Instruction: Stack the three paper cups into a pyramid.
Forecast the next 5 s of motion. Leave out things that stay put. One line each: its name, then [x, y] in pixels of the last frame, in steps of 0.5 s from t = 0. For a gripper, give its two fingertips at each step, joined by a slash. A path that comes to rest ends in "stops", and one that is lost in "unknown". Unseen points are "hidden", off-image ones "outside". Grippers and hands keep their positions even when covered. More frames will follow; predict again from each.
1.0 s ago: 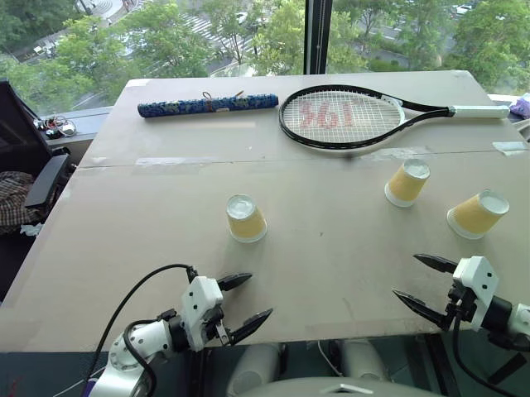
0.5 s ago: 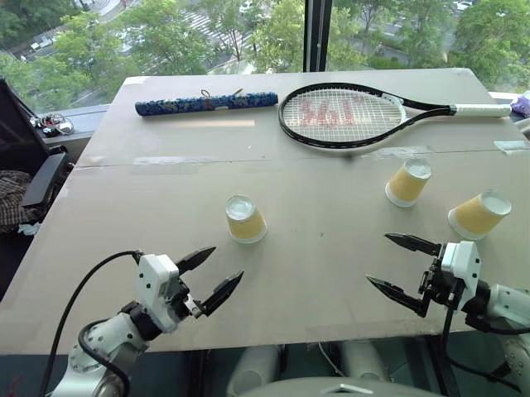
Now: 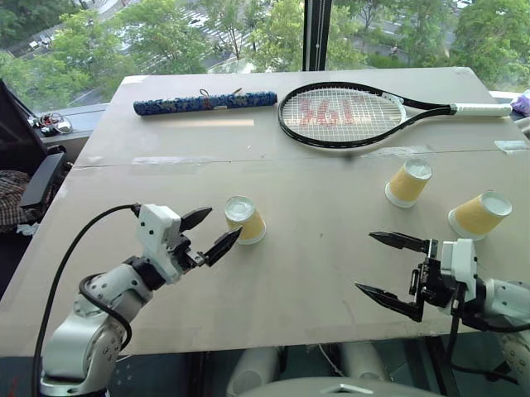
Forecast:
yellow paper cup: [245, 220] [245, 220] [253, 218] [287, 212] [308, 210] stops
yellow paper cup: [478, 214] [478, 214] [478, 214] [478, 214] [478, 214] [478, 214] [478, 214] [476, 215] [443, 215] [369, 209] [346, 208]
left gripper: [213, 208]/[243, 227] [222, 209]/[248, 229] [242, 213]/[261, 221] [280, 204]/[297, 220] [301, 202]/[318, 230] [289, 217]/[301, 256] [292, 234]/[301, 285] [286, 241]/[297, 292] [273, 241]/[286, 290] [260, 237]/[278, 282] [247, 233]/[268, 274]
right gripper: [369, 234]/[354, 283] [374, 235]/[358, 281] [378, 234]/[359, 280] [390, 236]/[364, 278] [413, 232]/[382, 267] [489, 214]/[455, 231] [508, 199]/[473, 207] [497, 199]/[463, 203] [462, 200]/[435, 209] [382, 191]/[362, 209] [358, 190]/[338, 210]

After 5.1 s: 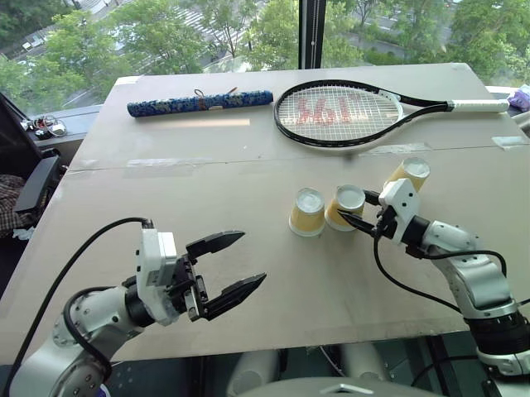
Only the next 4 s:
yellow paper cup: [407, 183] [407, 183] [407, 182] [407, 181] [398, 179] [334, 168] [328, 179] [327, 184] [333, 185]
left gripper: [245, 232]/[267, 273] [246, 226]/[267, 266] [248, 223]/[271, 264] [251, 221]/[274, 264] [250, 221]/[272, 264] [216, 226]/[236, 265] [208, 215]/[230, 253] [206, 214]/[228, 252] [209, 244]/[235, 268]
right gripper: [356, 190]/[337, 210] [354, 196]/[331, 228] [370, 186]/[350, 211] [395, 176]/[375, 192] [408, 166]/[388, 174] [344, 150]/[325, 172] [335, 162]/[320, 184] [336, 163]/[325, 202] [406, 203]/[391, 241]

